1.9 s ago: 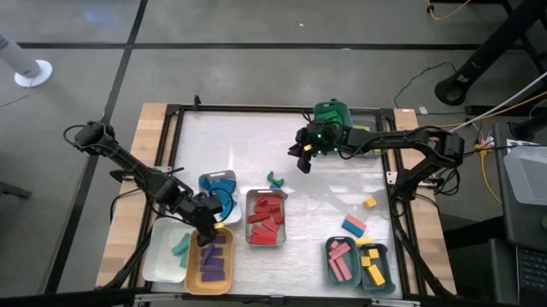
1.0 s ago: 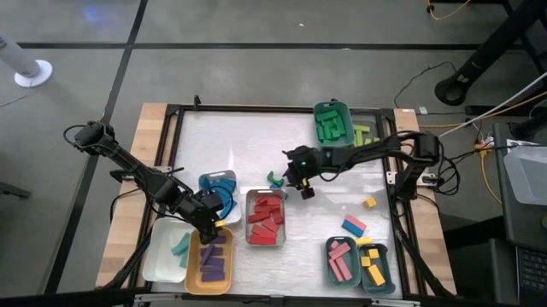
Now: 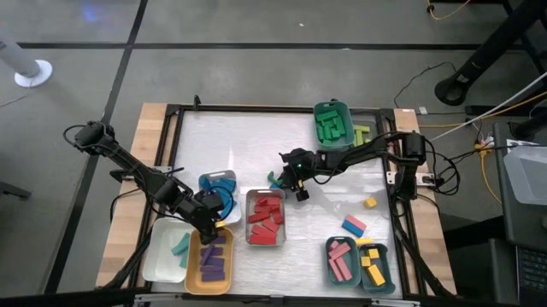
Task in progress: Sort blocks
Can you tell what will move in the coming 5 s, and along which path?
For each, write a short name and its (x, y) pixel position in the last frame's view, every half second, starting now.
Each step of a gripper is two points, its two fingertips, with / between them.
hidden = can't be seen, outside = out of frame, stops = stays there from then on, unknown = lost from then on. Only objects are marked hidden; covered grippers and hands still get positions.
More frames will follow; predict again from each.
green arch block: (274, 179) (275, 174) (276, 163) hidden hidden hidden hidden (329, 123) stops
robot's left gripper: (222, 219)/(224, 228) (223, 216)/(225, 226) (239, 203)/(241, 213) (248, 182)/(250, 192) (248, 179)/(251, 190) (259, 178)/(261, 188) stops
robot's right gripper: (281, 188)/(278, 180) (279, 183)/(279, 182) (282, 166)/(282, 164) (315, 150)/(315, 148) (335, 131)/(335, 127) (338, 144)/(341, 135) (316, 178)/(312, 170) (302, 211)/(297, 201) (292, 204)/(289, 194) (283, 196)/(283, 186) (282, 197)/(282, 187)

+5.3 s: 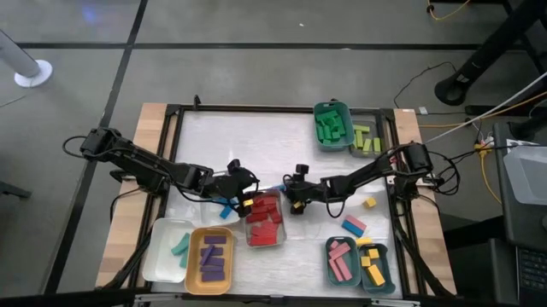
thin blue block: (279, 189) (279, 187) (276, 185) (268, 180) (257, 171) (244, 184) hidden hidden hidden hidden hidden
robot's left gripper: (260, 181)/(263, 191) (260, 181)/(263, 191) (260, 181)/(263, 191) (259, 182)/(262, 192) (252, 185)/(255, 196) (249, 187)/(251, 199) (250, 188)/(251, 199) (249, 194)/(249, 206) stops
robot's right gripper: (283, 191)/(284, 181) (282, 188)/(283, 179) (279, 189)/(279, 183) (276, 181)/(276, 178) (266, 170)/(266, 167) (248, 187)/(248, 183) (230, 193)/(230, 189) (231, 196)/(230, 187) (256, 200)/(254, 191) (258, 191)/(257, 182) (256, 190)/(255, 181)

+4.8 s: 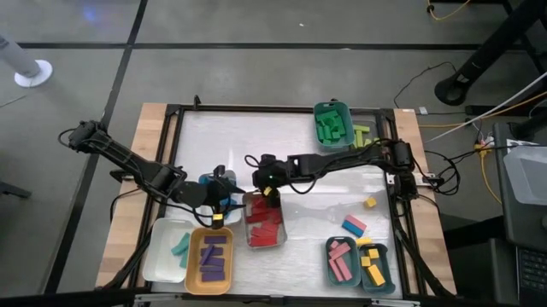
gray tray of red blocks: (264, 219) (264, 219) (260, 213) (255, 198) stops
robot's left gripper: (246, 193)/(246, 205) (246, 193)/(246, 205) (246, 193)/(246, 205) (246, 193)/(246, 205) (246, 193)/(246, 205) (246, 193)/(246, 205) (257, 181)/(258, 193) (265, 165)/(267, 176) (242, 158)/(245, 169) stops
robot's right gripper: (257, 190)/(256, 180) (259, 195)/(258, 186) (255, 189)/(255, 186) (252, 168)/(252, 168) (252, 172)/(252, 169) (254, 170)/(254, 162) (307, 165)/(310, 157) (348, 180)/(354, 173) (371, 190)/(378, 185) (366, 195)/(373, 191) (370, 200)/(378, 196)

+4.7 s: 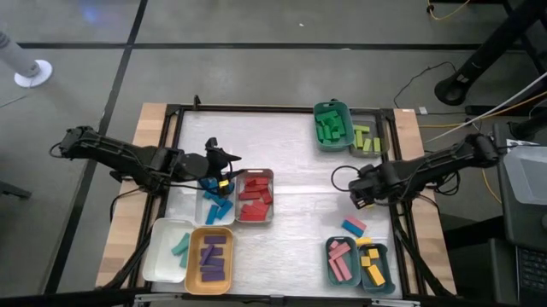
yellow cube: (369, 203) hidden hidden hidden hidden hidden hidden (377, 258) stops
blue rectangular block: (352, 229) (352, 229) (352, 229) (352, 229) (352, 229) (352, 229) (352, 229) (352, 229) hidden (346, 227) (329, 205)
robot's right gripper: (368, 198)/(376, 194) (369, 202)/(377, 198) (366, 206)/(373, 201) (361, 210)/(367, 206) (355, 221)/(360, 216) (373, 259)/(377, 252) (366, 249)/(370, 242) (358, 230)/(362, 222) (354, 228)/(357, 220) (348, 224)/(351, 217) (331, 202)/(334, 195)

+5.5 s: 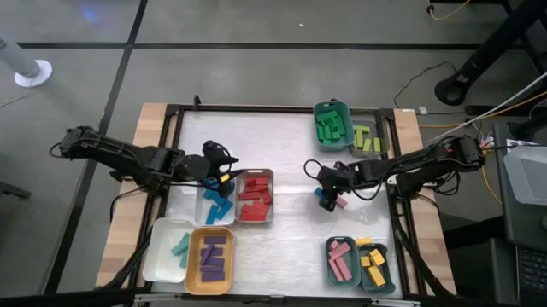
blue rectangular block: (324, 197) hidden (304, 193) (288, 186) (275, 178) (274, 171) (274, 169) (273, 170) (262, 173) (225, 189) (211, 204)
robot's left gripper: (239, 160)/(243, 170) (239, 160)/(243, 170) (238, 161)/(243, 169) (241, 169)/(247, 173) (257, 170)/(262, 173) (262, 170)/(267, 172) (268, 165)/(273, 168) (271, 166)/(273, 167) (267, 168)/(268, 169) (224, 195)/(225, 197) (213, 199)/(217, 203)
robot's right gripper: (320, 192)/(323, 185) (320, 196)/(323, 190) (314, 195)/(315, 191) (281, 186)/(282, 180) (267, 180)/(268, 173) (268, 171)/(269, 164) (268, 170)/(270, 164) (268, 173)/(270, 165) (272, 181)/(273, 169) (316, 190)/(320, 181) (336, 194)/(342, 186)

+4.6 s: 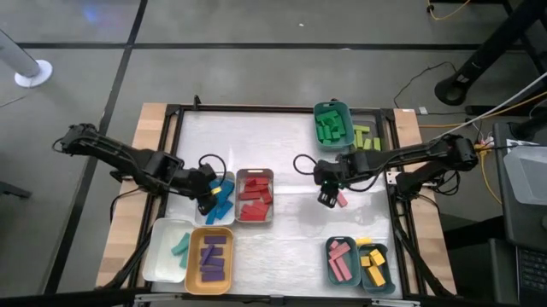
blue rectangular block: (216, 194) (209, 207) (204, 211) stops
pink rectangular block: (339, 197) hidden hidden hidden hidden hidden hidden hidden (342, 255) stops
robot's left gripper: (217, 197)/(218, 199) (213, 199)/(217, 204) (213, 199)/(217, 204) (213, 199)/(217, 204) (215, 194)/(219, 200) (209, 167)/(211, 175) (203, 164)/(206, 172) (196, 152)/(199, 160) (195, 151)/(198, 158) (195, 151)/(198, 158) (199, 162)/(201, 170)
robot's right gripper: (323, 190)/(327, 181) (339, 194)/(345, 186) (340, 196)/(346, 189) (335, 198)/(341, 191) (337, 199)/(343, 194) (336, 199)/(340, 196) (321, 212)/(323, 208) (337, 250)/(338, 244) (343, 261)/(344, 255) (346, 264)/(348, 258) (347, 263)/(348, 257)

